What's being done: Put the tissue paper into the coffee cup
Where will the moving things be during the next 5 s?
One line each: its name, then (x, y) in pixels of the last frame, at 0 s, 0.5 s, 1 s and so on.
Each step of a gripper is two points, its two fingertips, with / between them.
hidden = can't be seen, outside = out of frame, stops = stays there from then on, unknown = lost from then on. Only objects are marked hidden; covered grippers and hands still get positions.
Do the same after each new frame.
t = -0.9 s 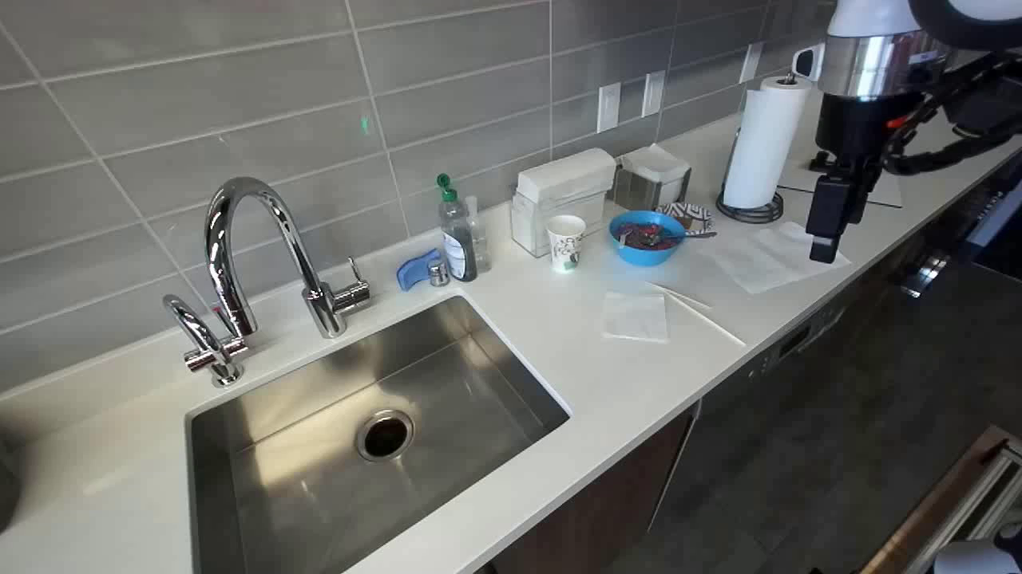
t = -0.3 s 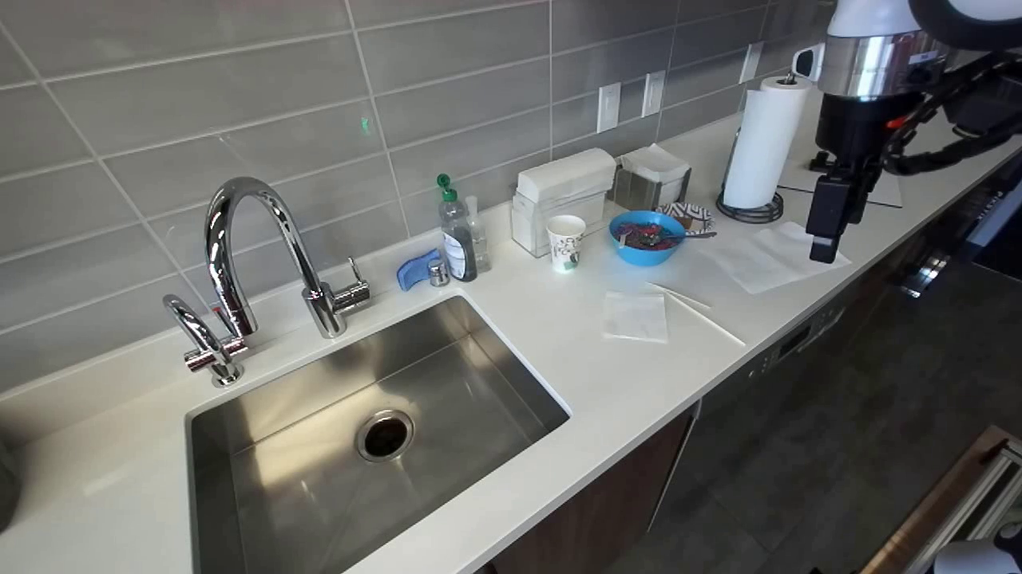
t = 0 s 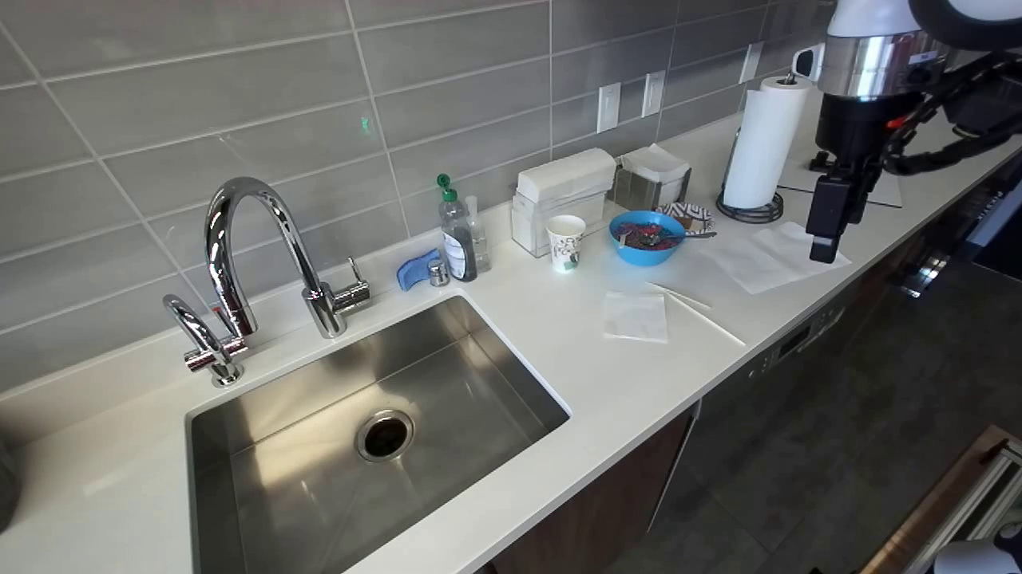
small white tissue paper: (636, 316) (636, 316) (636, 316) (636, 316) (636, 316) (636, 316) (636, 316) (635, 316) (634, 317) (626, 309) (617, 295)
gripper: (847, 220)/(822, 257) (802, 215)/(772, 246) (725, 227)/(692, 251) (692, 255)/(660, 275) (691, 250)/(658, 270) (677, 265)/(646, 284) (664, 284)/(634, 301) (654, 296)/(625, 313) (644, 308)/(622, 321) (631, 310)/(626, 314) (618, 293)/(618, 293)

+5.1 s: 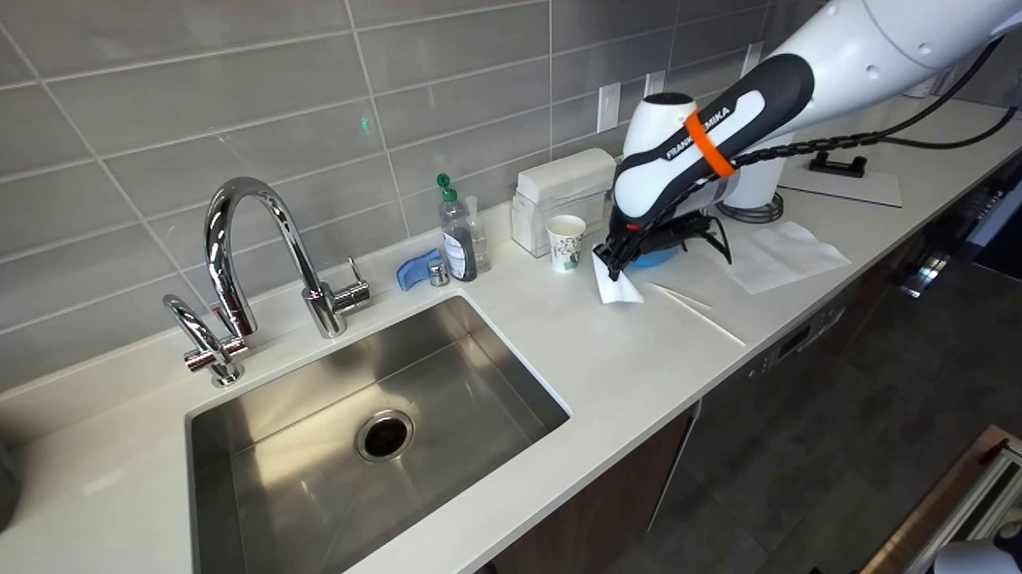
small white tissue paper: (613, 281) (603, 216) (586, 174) (575, 190) (570, 201) (572, 199) (575, 196) (573, 210) (573, 218) stops
gripper: (615, 278)/(614, 278) (606, 209)/(606, 210) (588, 172)/(588, 172) (579, 191)/(578, 191) (573, 200)/(573, 200) (569, 191)/(568, 191) (574, 193)/(574, 193) (575, 211)/(574, 211) (579, 211)/(563, 211) (604, 200)/(566, 201) (633, 205)/(592, 211)

